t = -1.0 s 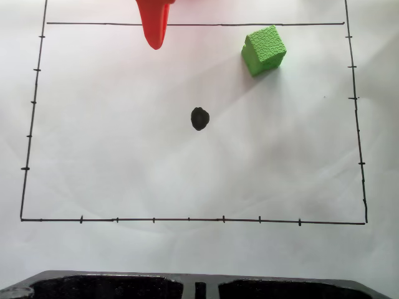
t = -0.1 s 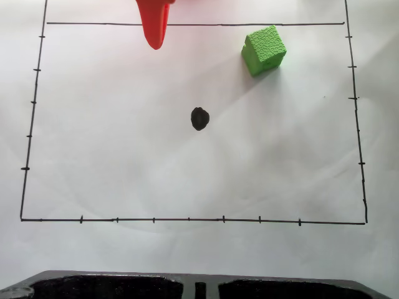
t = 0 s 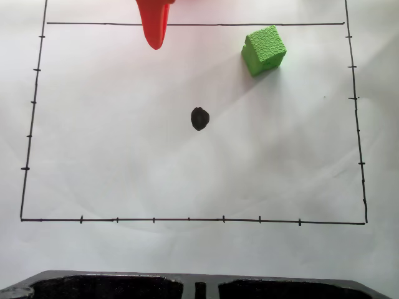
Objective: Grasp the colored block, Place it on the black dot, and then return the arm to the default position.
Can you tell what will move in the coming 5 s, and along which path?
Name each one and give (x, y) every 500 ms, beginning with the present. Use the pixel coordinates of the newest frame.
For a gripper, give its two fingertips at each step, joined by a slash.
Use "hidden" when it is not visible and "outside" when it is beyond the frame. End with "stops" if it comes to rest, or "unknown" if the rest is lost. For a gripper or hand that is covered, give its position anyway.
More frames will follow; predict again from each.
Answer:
orange robot gripper: (156, 49)/(159, 46) (163, 51)/(163, 48) (166, 50)/(166, 45) (203, 25)/(202, 17) (253, 9)/(238, 0) (277, 43)/(256, 3) (282, 57)/(258, 8) (279, 67)/(252, 20) (281, 75)/(251, 28) (276, 71)/(252, 33) (272, 66)/(254, 36)

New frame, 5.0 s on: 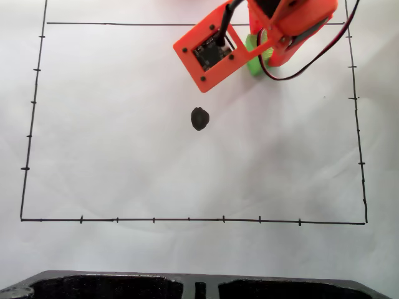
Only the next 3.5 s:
green textured block: (264, 51) (248, 70) (202, 98) (202, 110) stops
orange robot gripper: (272, 66)/(254, 36) (257, 87)/(241, 55) (209, 116)/(199, 84) (208, 130)/(199, 97) (227, 157)/(196, 94) (224, 105)/(191, 54) (205, 69)/(192, 45) (194, 48)/(193, 40)

